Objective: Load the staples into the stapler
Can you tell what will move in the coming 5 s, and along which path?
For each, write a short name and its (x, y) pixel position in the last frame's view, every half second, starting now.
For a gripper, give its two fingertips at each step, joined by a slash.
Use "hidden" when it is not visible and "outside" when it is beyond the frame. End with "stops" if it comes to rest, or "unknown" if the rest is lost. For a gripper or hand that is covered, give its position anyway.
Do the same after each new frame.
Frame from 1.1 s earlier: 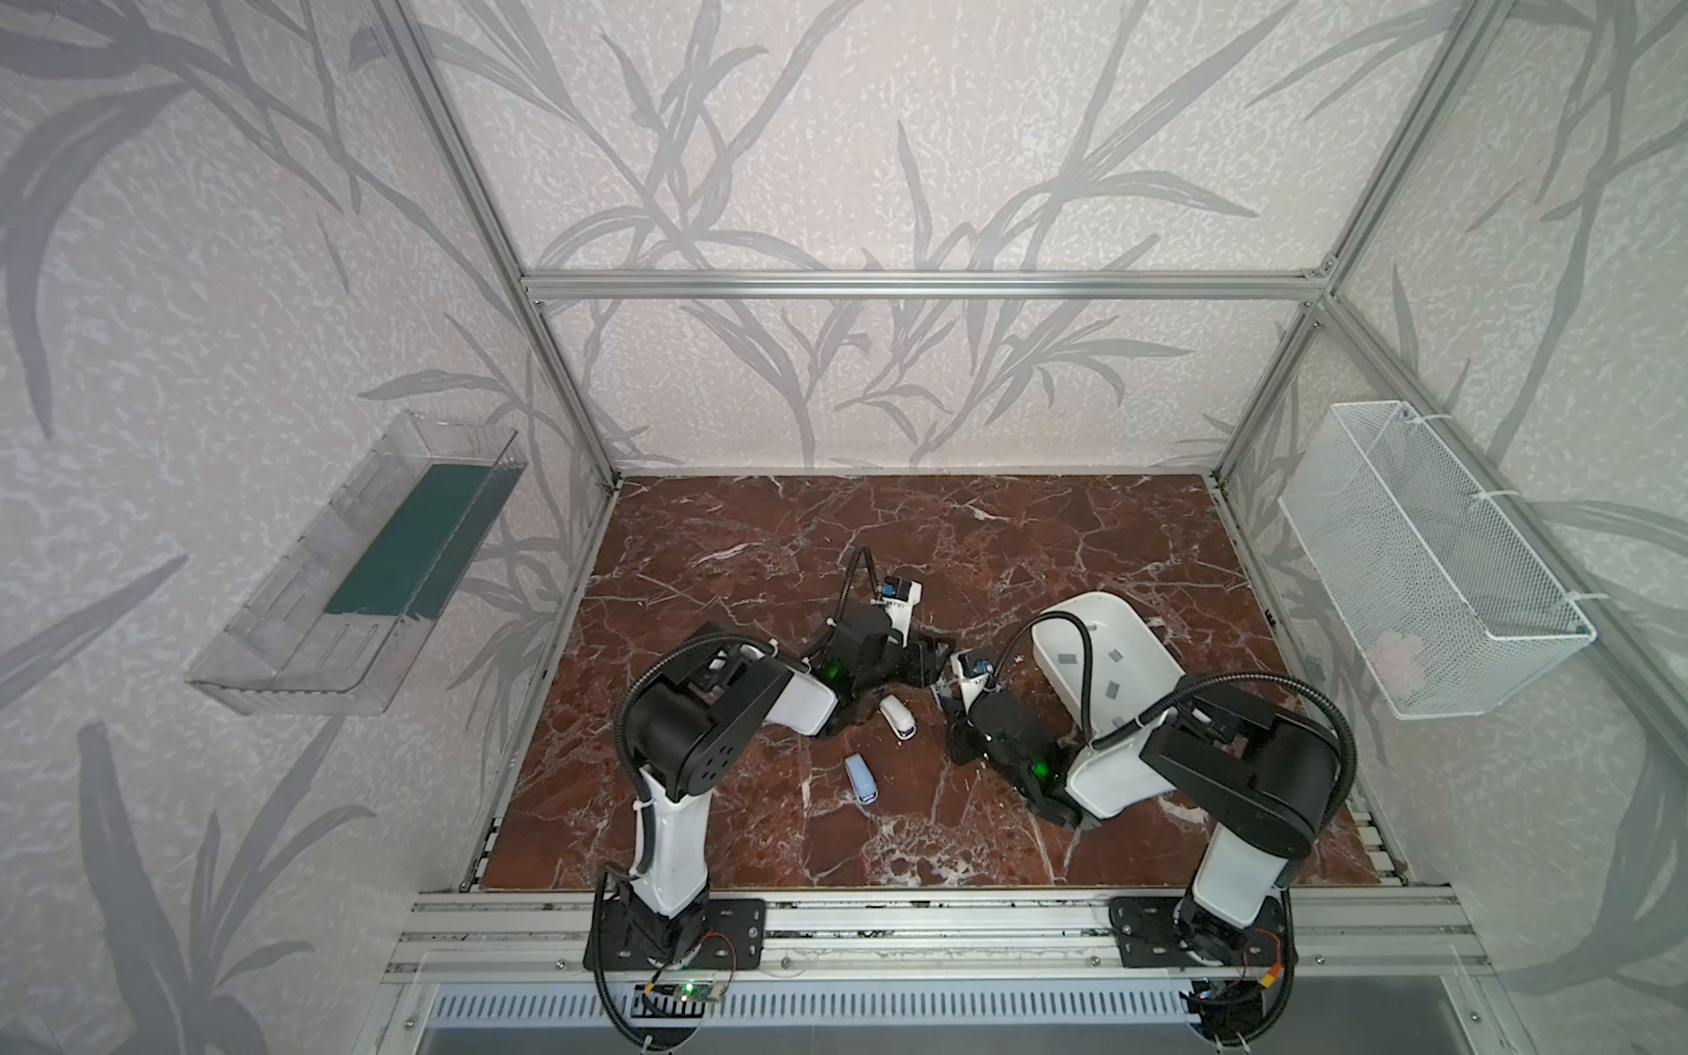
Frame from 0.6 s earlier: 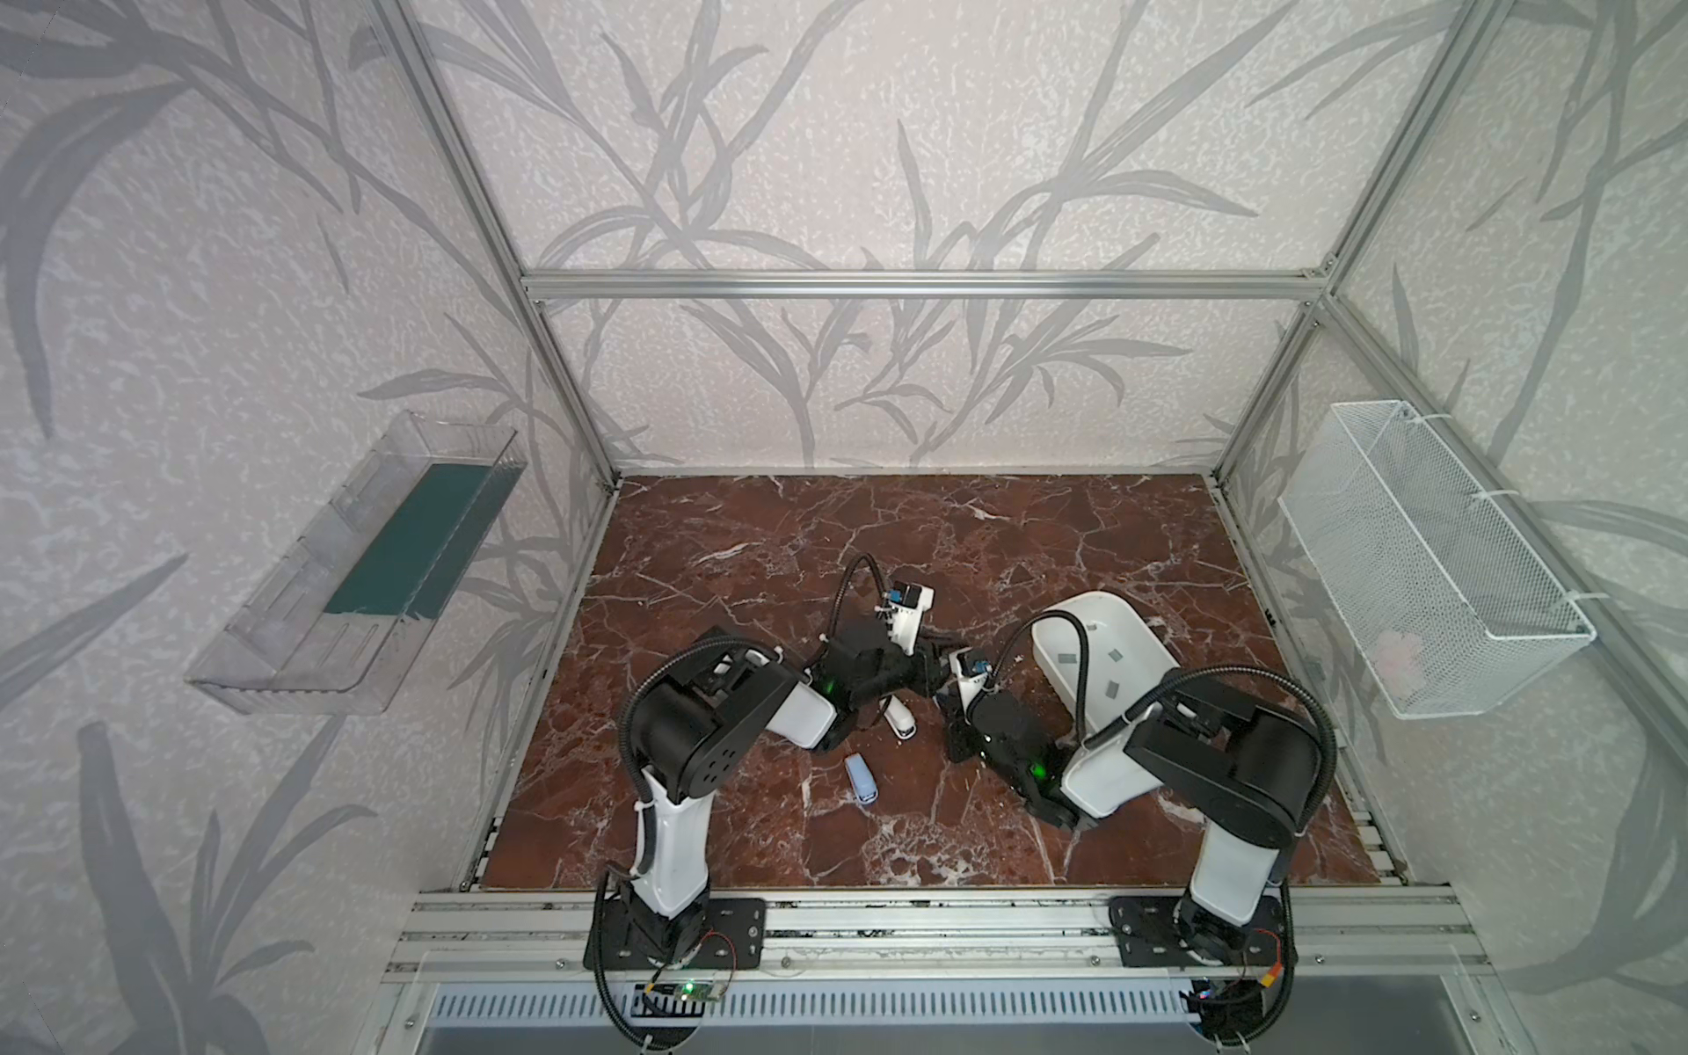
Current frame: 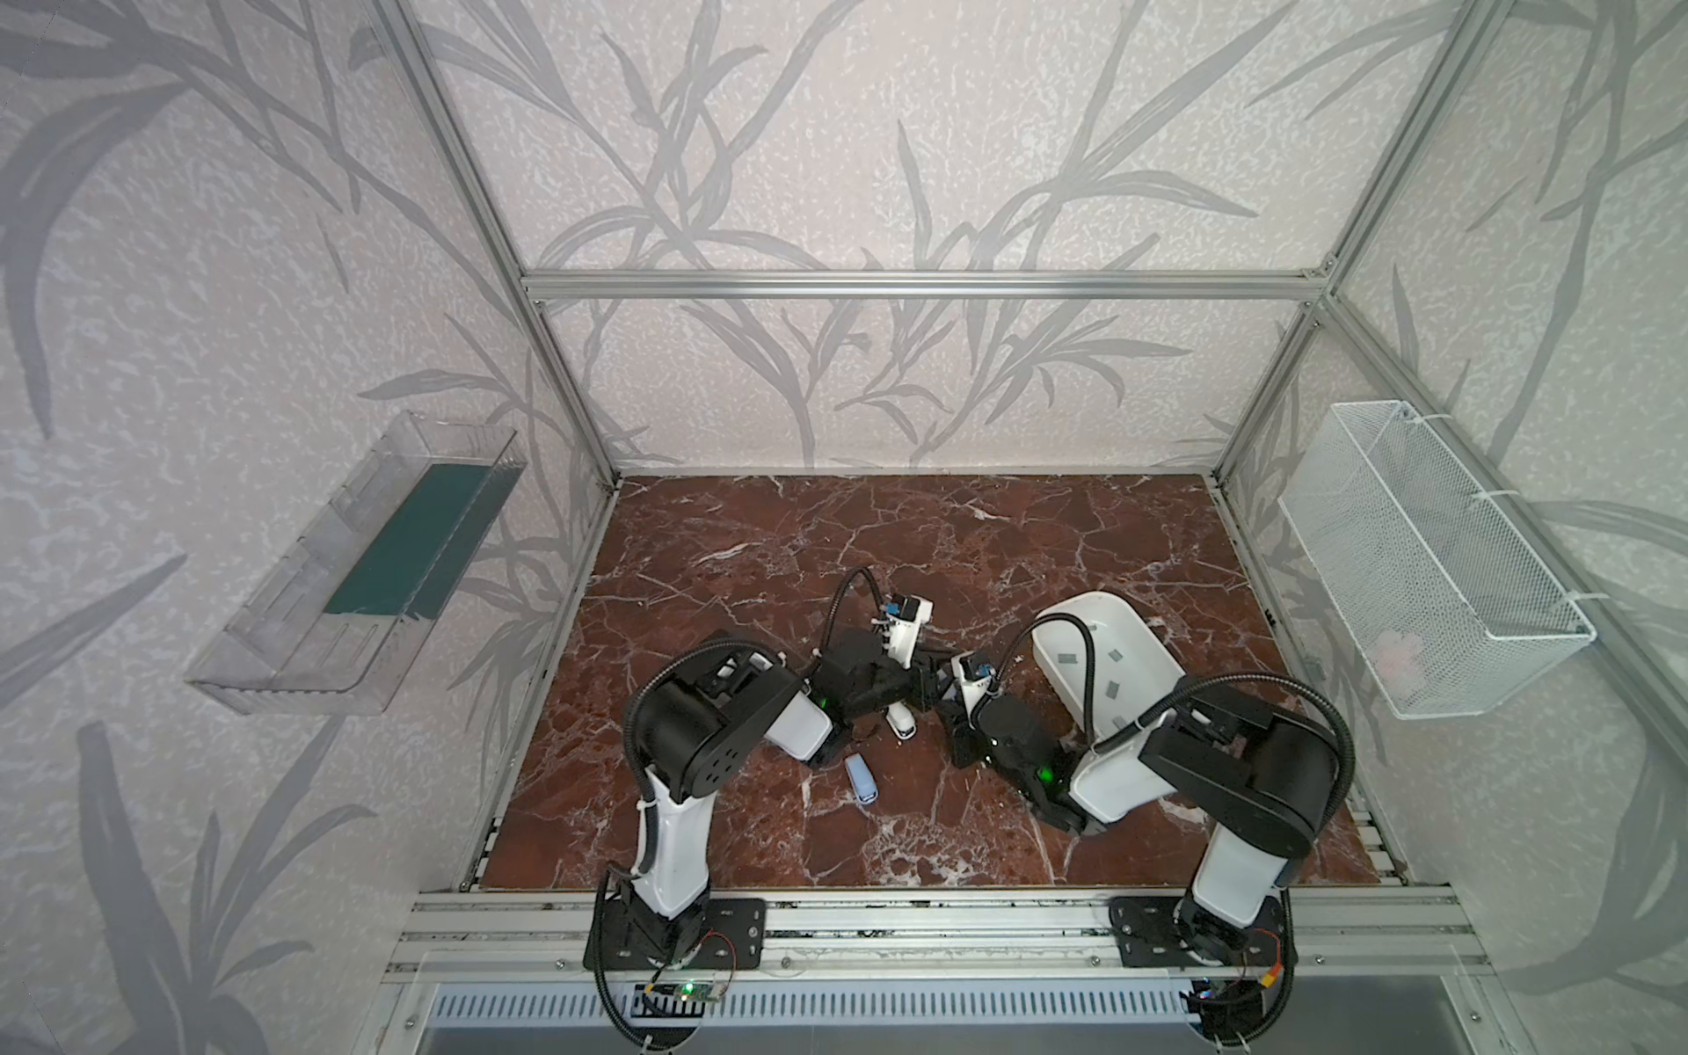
robot's left gripper: (956, 653)/(969, 662) (942, 619)/(956, 627) (923, 612)/(936, 616) (936, 636)/(949, 640) (945, 648)/(958, 652) (941, 643)/(955, 646) (928, 606)/(947, 610) (742, 542)/(811, 541) (650, 626)/(715, 614) (661, 620)/(724, 610) (662, 612)/(725, 603)
robot's right gripper: (936, 704)/(953, 695) (949, 692)/(970, 682) (941, 655)/(951, 652) (937, 680)/(944, 678) (939, 687)/(946, 685) (939, 686)/(947, 684) (936, 667)/(972, 659) (1179, 579)/(1256, 609) (1158, 626)/(1227, 645) (1103, 622)/(1165, 623) (1077, 611)/(1136, 600)

